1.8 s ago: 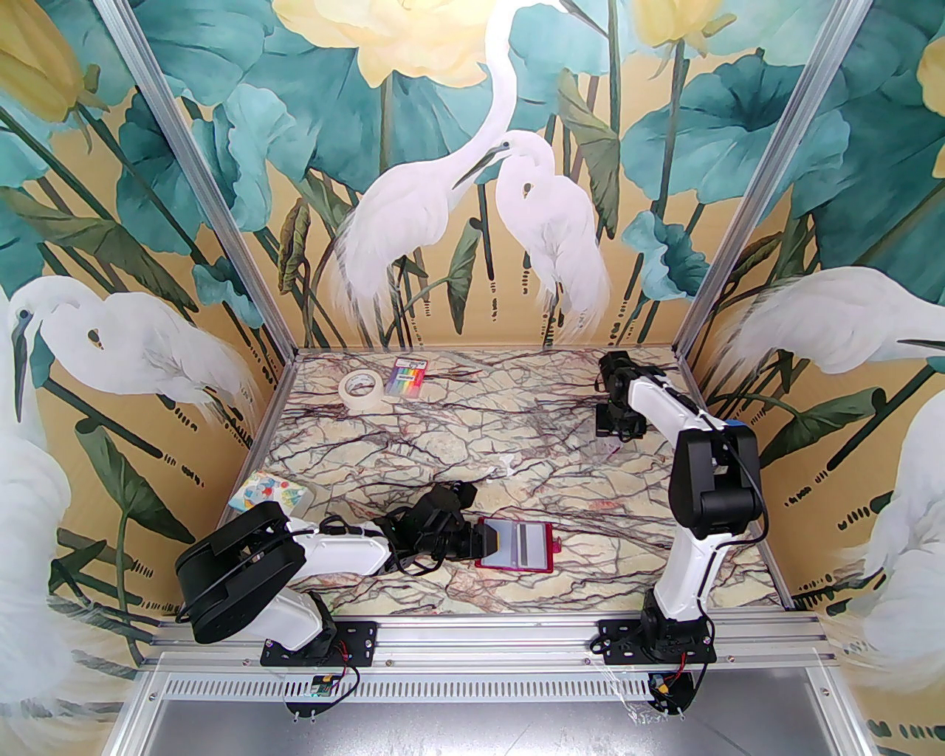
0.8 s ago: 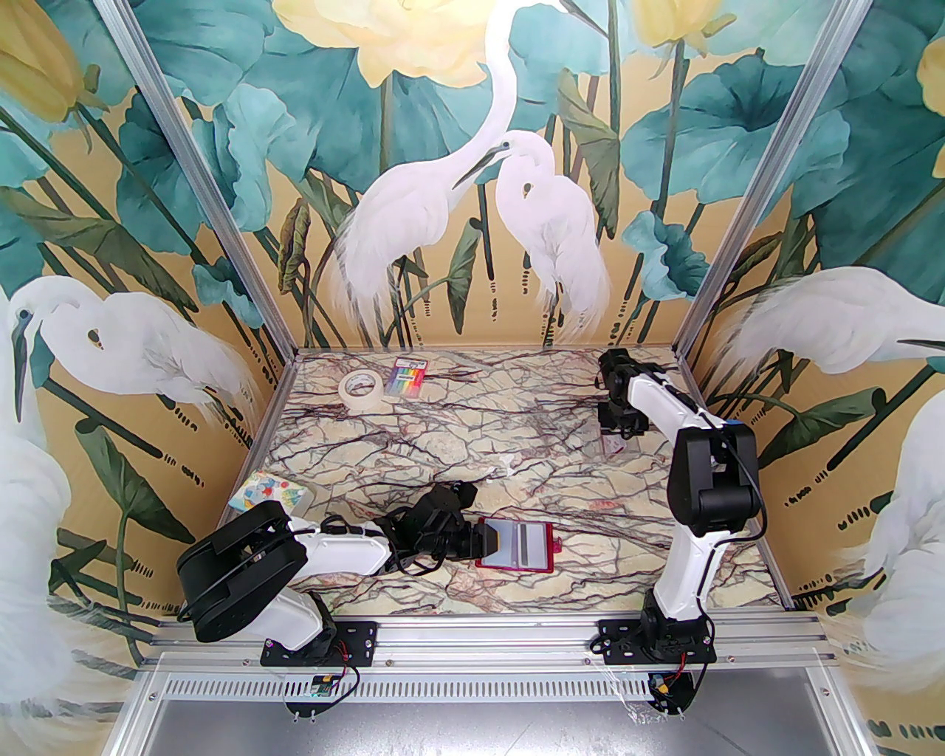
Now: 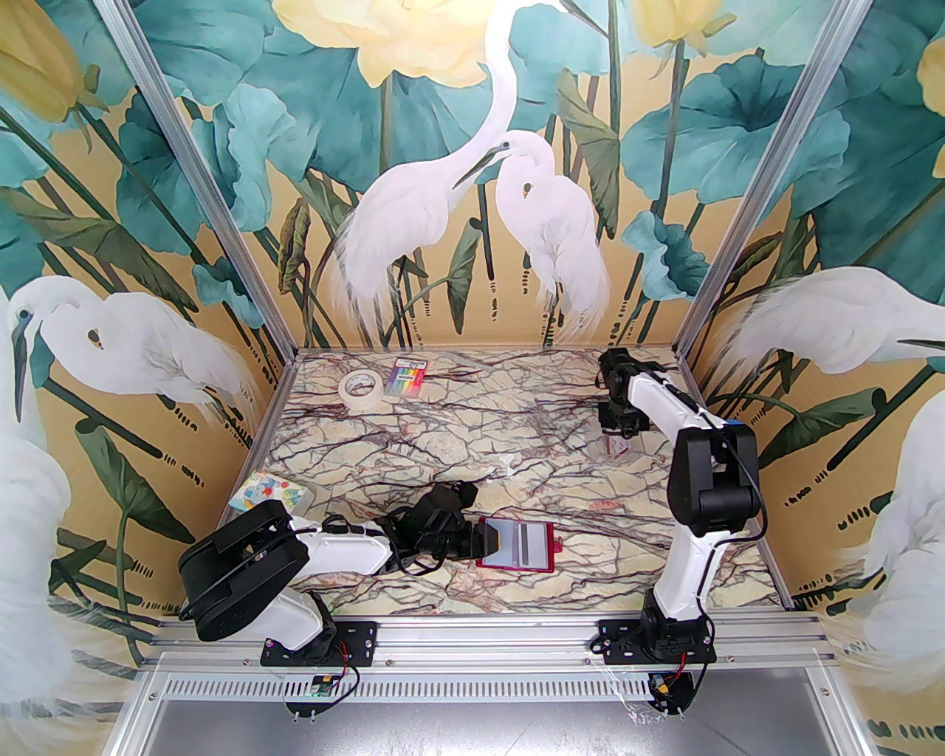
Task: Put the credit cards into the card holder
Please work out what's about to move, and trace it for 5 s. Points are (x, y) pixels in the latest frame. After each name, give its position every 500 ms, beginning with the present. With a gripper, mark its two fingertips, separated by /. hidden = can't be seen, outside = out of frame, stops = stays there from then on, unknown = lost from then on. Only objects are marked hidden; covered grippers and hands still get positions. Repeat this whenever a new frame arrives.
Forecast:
white patterned credit card: (616, 439) (612, 434) (608, 434) (569, 467) (535, 502) (516, 521) (508, 524) (507, 527) stops
left gripper: (498, 542)/(498, 542) (498, 542)/(498, 542) (496, 542)/(496, 542) (491, 537)/(490, 538) (491, 536)/(488, 521) (495, 535)/(491, 519) (498, 531)/(494, 519) (499, 532)/(495, 521) (500, 535)/(497, 525) (502, 538)/(499, 532) (487, 520)/(485, 520)
right gripper: (613, 434)/(616, 434) (612, 428)/(615, 428) (609, 428)/(612, 429) (575, 465)/(577, 467) (543, 502)/(545, 502) (525, 521)/(528, 516) (518, 525)/(521, 518) (518, 530)/(521, 520) (519, 535)/(522, 524) (520, 539)/(524, 532) (520, 535)/(523, 532)

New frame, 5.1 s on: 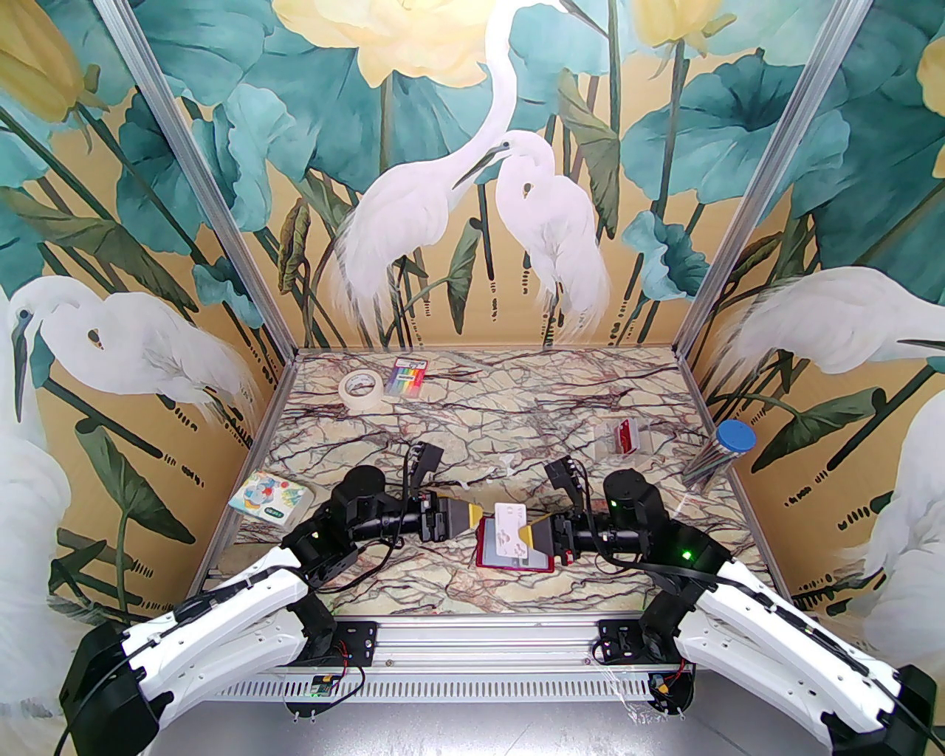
white patterned credit card: (511, 530) (532, 532) (532, 536) (532, 540) (531, 542) stops
left gripper: (483, 515)/(481, 517) (483, 533)/(483, 534) (486, 533)/(486, 535) stops

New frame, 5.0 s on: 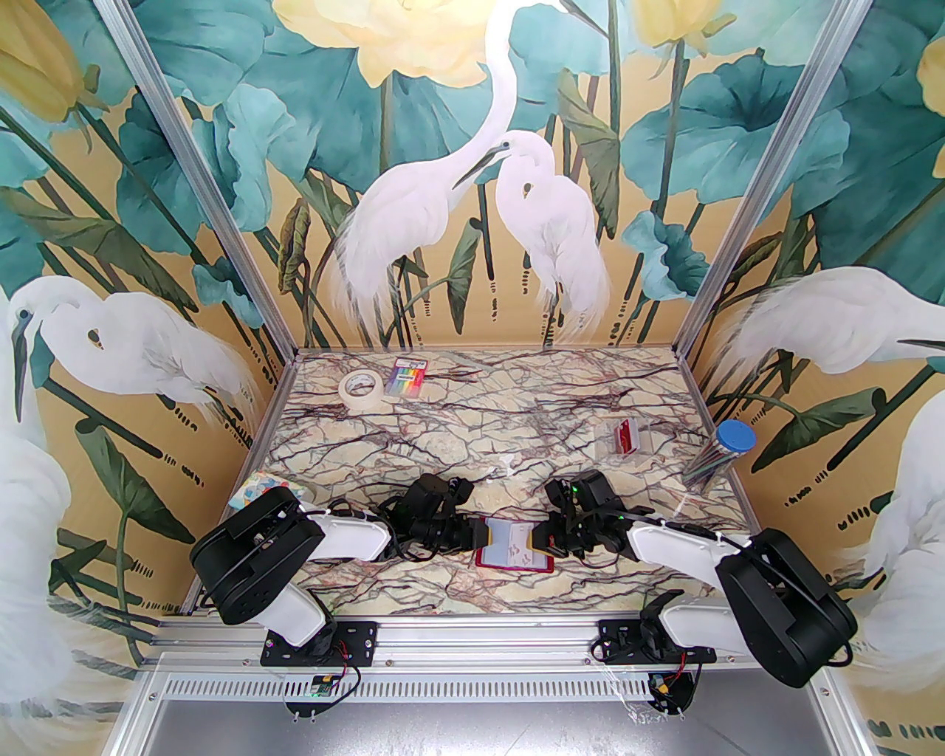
right gripper: (527, 537)/(529, 540) (527, 537)/(529, 540) (526, 537)/(527, 540) (525, 535)/(536, 546) (524, 533)/(545, 551) (523, 534)/(545, 551) (523, 535)/(544, 548) (524, 537)/(542, 546) (524, 540)/(535, 545) stops

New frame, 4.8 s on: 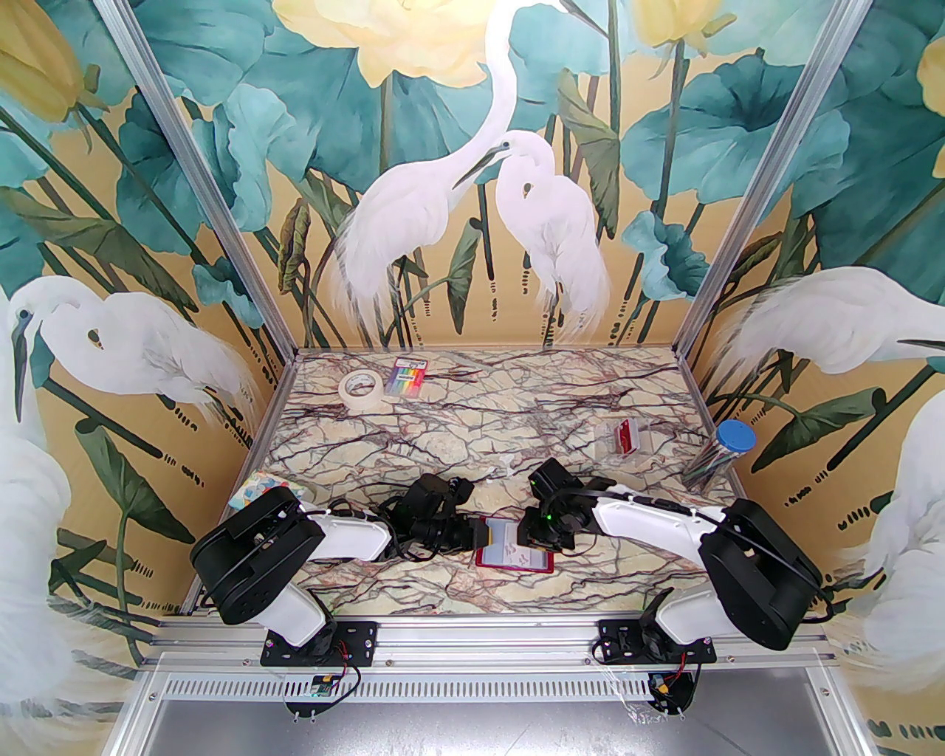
white patterned credit card: (518, 545) (518, 545) (518, 545) (518, 545) (516, 544) (514, 543) (511, 543) (508, 543) (504, 542) stops
right gripper: (521, 540)/(529, 543) (521, 540)/(529, 543) (521, 541)/(529, 544) (520, 542)/(528, 545) (518, 542)/(525, 545) (515, 542)/(523, 545) (513, 542)/(520, 545) (511, 542)/(516, 545) (507, 542)/(513, 545) stops

